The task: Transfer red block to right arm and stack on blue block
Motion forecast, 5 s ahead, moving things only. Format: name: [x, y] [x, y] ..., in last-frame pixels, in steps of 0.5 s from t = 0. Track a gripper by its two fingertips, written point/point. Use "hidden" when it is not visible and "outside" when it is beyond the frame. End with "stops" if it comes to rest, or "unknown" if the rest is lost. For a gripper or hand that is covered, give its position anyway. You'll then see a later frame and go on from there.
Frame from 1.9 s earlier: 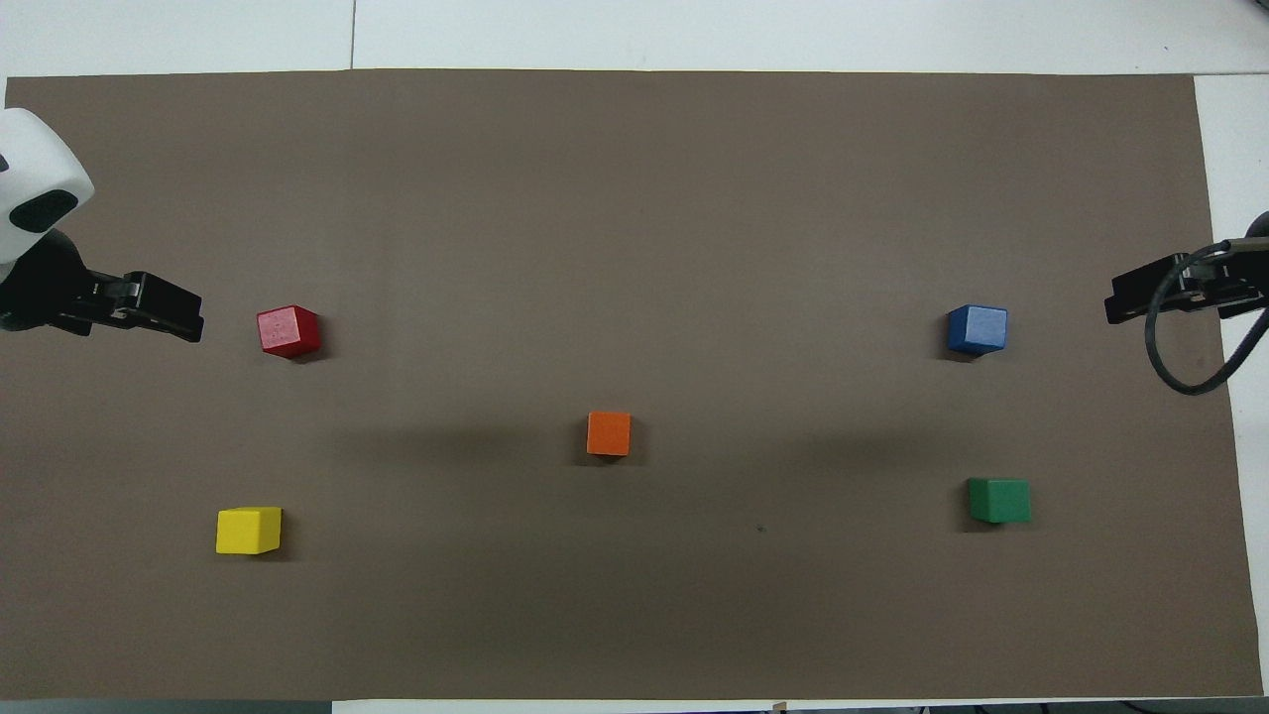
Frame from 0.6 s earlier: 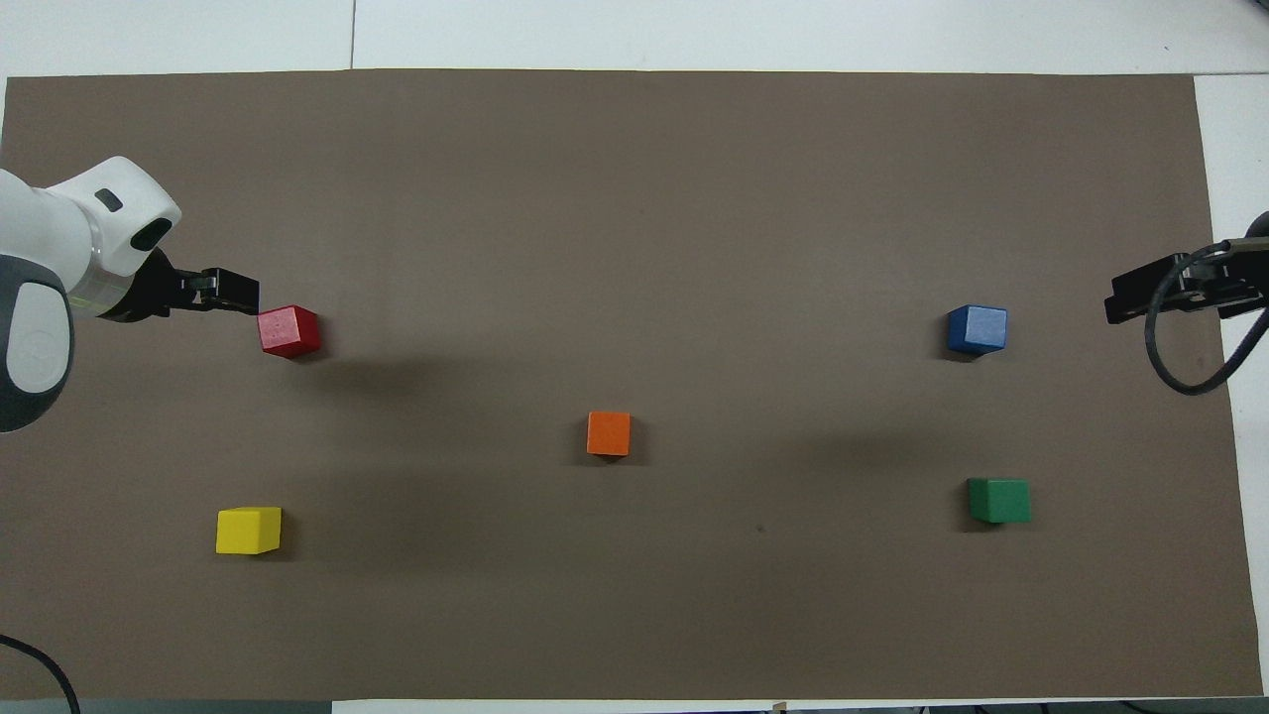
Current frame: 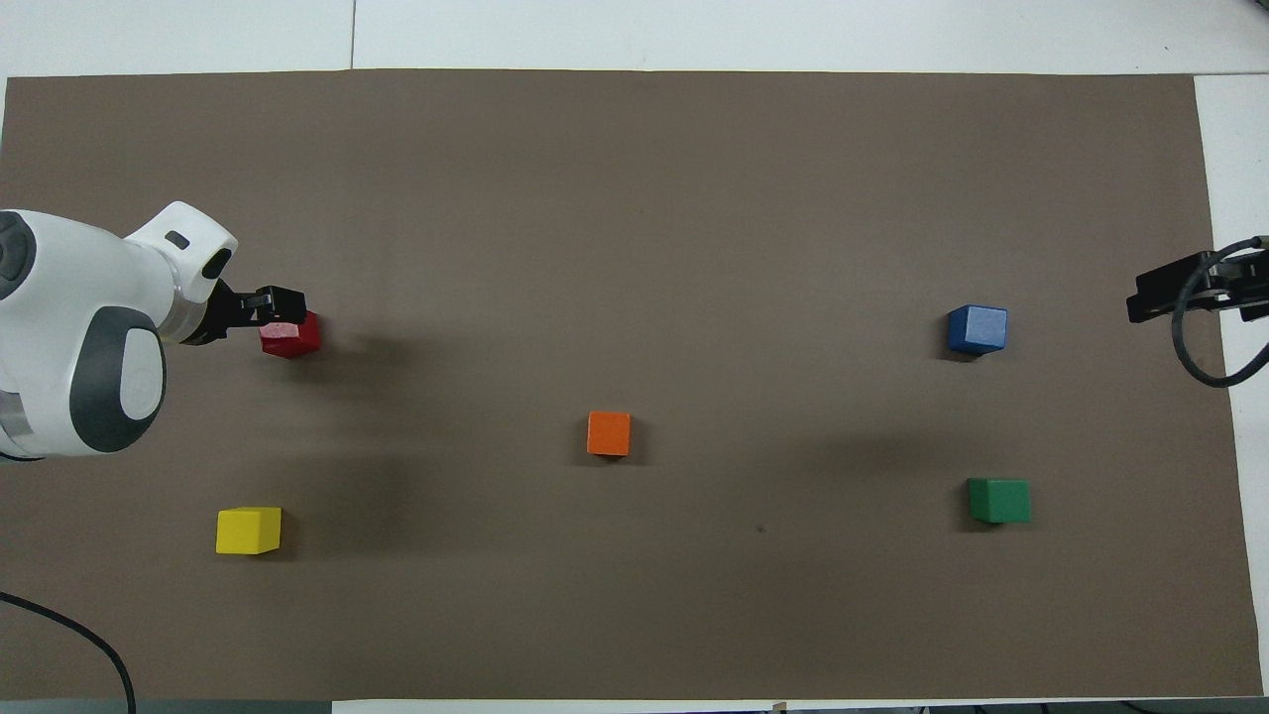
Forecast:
red block: [289, 331] [289, 331] [298, 329] [325, 299] [475, 288] [672, 291] [767, 319] [822, 303] [866, 327] [902, 361] [898, 354]
robot's left gripper: [296, 313]/[225, 330] [321, 312]/[255, 335] [310, 318]/[268, 333] [335, 273]/[304, 308] [476, 248]/[463, 306] [691, 251]/[687, 315] [795, 283]/[798, 347] [829, 265]/[848, 326] [880, 303]/[901, 360] [900, 326]/[921, 384] [895, 318]/[916, 375]
robot's right gripper: [1257, 309]/[1152, 308] [1253, 324]/[1152, 319] [1202, 339]/[1118, 333] [1092, 348]/[1060, 326] [1027, 368]/[1038, 329] [1007, 383]/[1046, 350] [974, 347]/[1036, 312] [931, 331]/[1006, 292] [860, 339]/[936, 313] [856, 337]/[932, 317] [843, 336]/[908, 318]

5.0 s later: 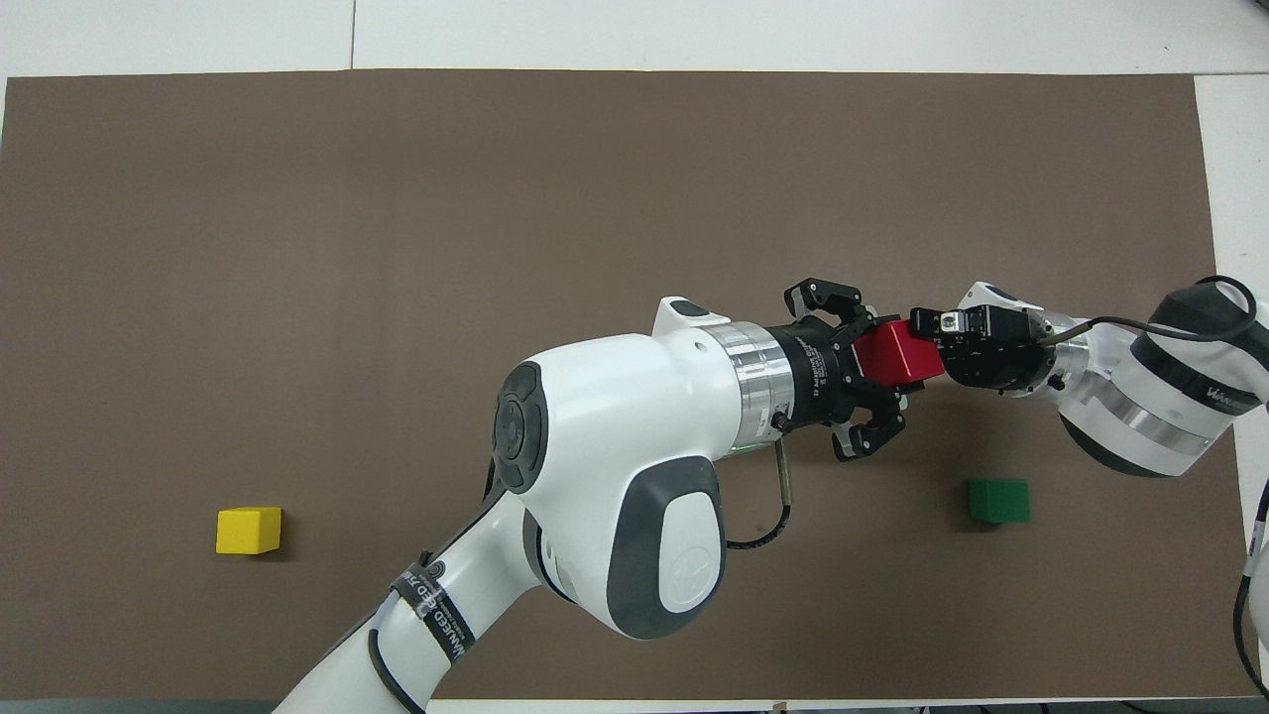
red block: [898, 355] [891, 349] [890, 349] [888, 353] [885, 357] [890, 368] [979, 369] [1075, 350] [1115, 296] [1076, 276] [1044, 291]
robot's left gripper: [896, 318]/[917, 375] [886, 313]/[908, 369] [887, 312]/[908, 368] [888, 313]/[909, 369] [876, 300]/[908, 398] [721, 266]/[746, 359] [468, 208]/[486, 297] [296, 216]/[283, 300] [204, 300]/[118, 345] [210, 367]/[103, 392] [223, 380]/[114, 389]
robot's right gripper: [843, 336]/[910, 318] [847, 321]/[890, 309] [848, 320]/[890, 308] [849, 320]/[891, 309] [842, 327]/[879, 316] [853, 340]/[879, 331] [939, 341]/[945, 331] [1084, 332]/[1056, 333] [1128, 257]/[1084, 266] [1087, 245]/[1037, 242] [1067, 265]/[1020, 263]

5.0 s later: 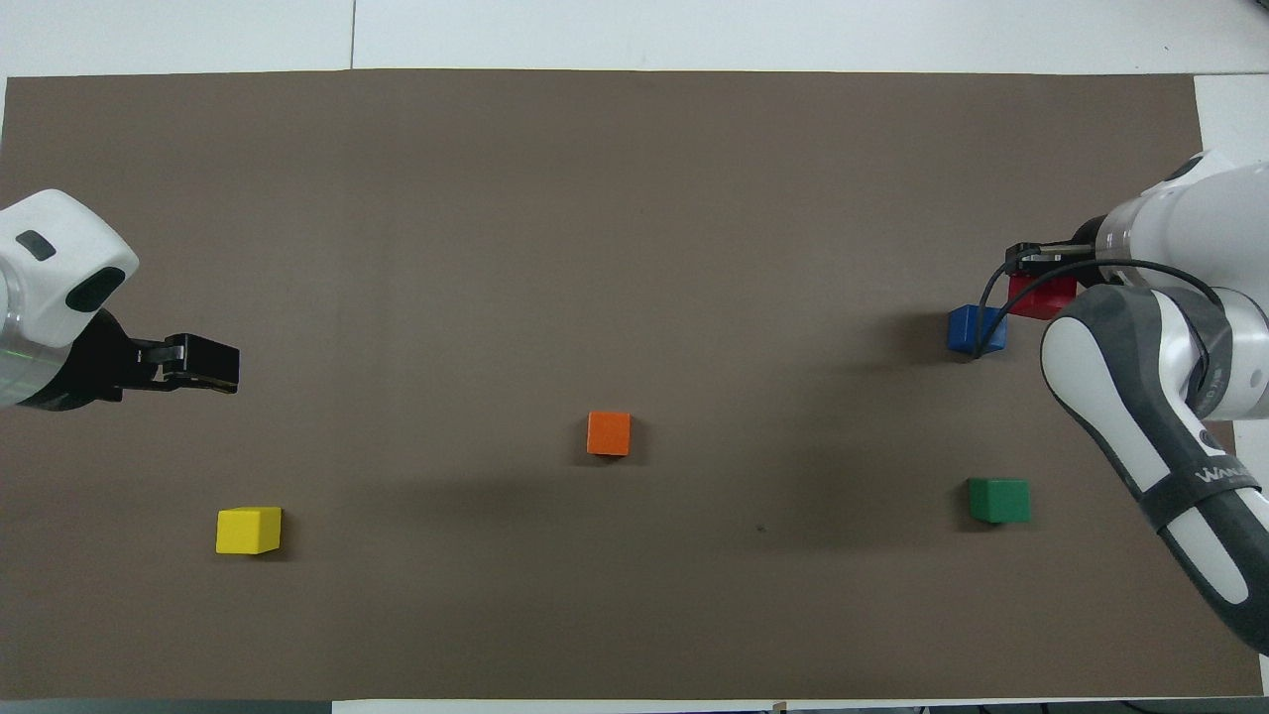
red block: [1043, 292] [1022, 308] [1003, 319] stops
robot's left gripper: [222, 377]/[113, 386] [235, 368]/[131, 375] [236, 372]/[132, 379] [223, 347]/[116, 354] [225, 321]/[119, 328] [219, 316]/[114, 324] [204, 317]/[99, 327] [205, 320]/[100, 331] stops
robot's right gripper: [1066, 265]/[1019, 264] [1041, 282]/[995, 284] [1022, 294]/[979, 297] [1023, 292]/[979, 295] [1023, 292]/[980, 295] [1022, 292]/[978, 295] [1022, 293]/[978, 295] [1021, 293]/[978, 296] [1029, 297]/[969, 301] [1042, 296]/[967, 301] [1075, 281]/[995, 278]

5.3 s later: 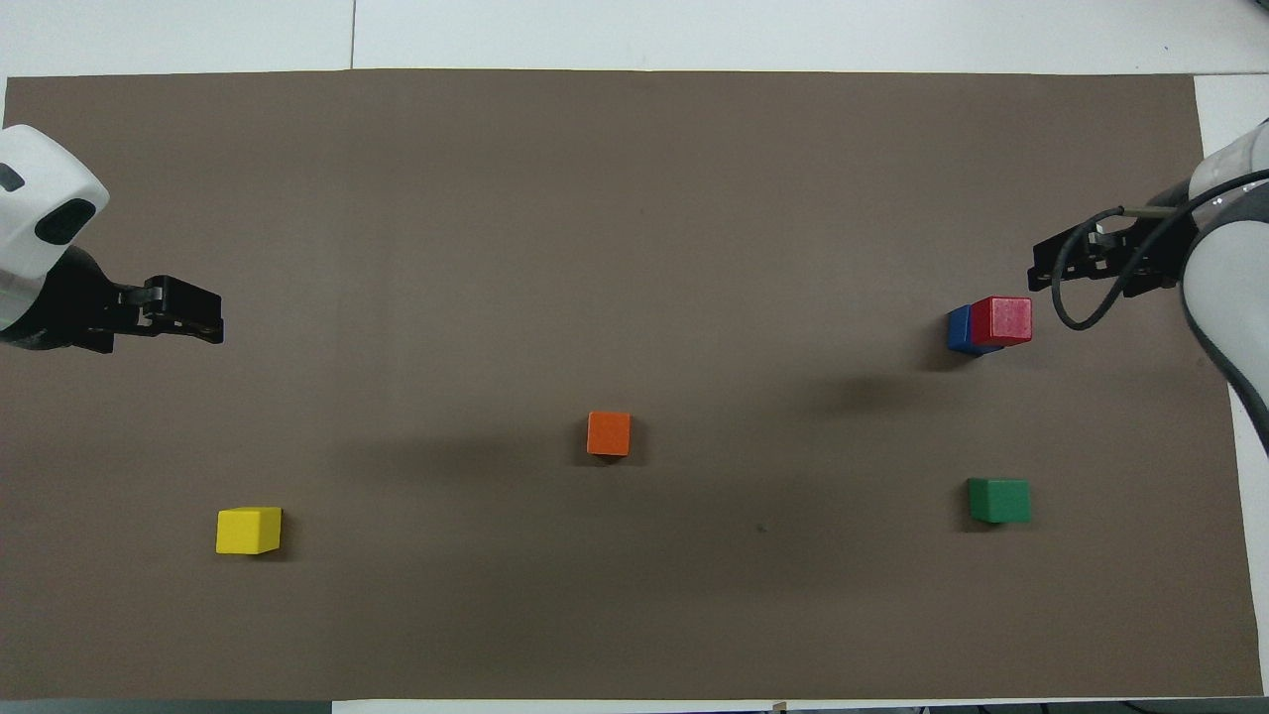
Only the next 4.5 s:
robot's right gripper: [1128, 284]/[1040, 278] [1222, 285]/[1120, 277] [1214, 286]/[1114, 277] [1224, 321]/[1121, 312] [1262, 364]/[1153, 354] [1253, 351]/[1146, 342] [1254, 350]/[1147, 340] [1267, 349]/[1158, 342] stops

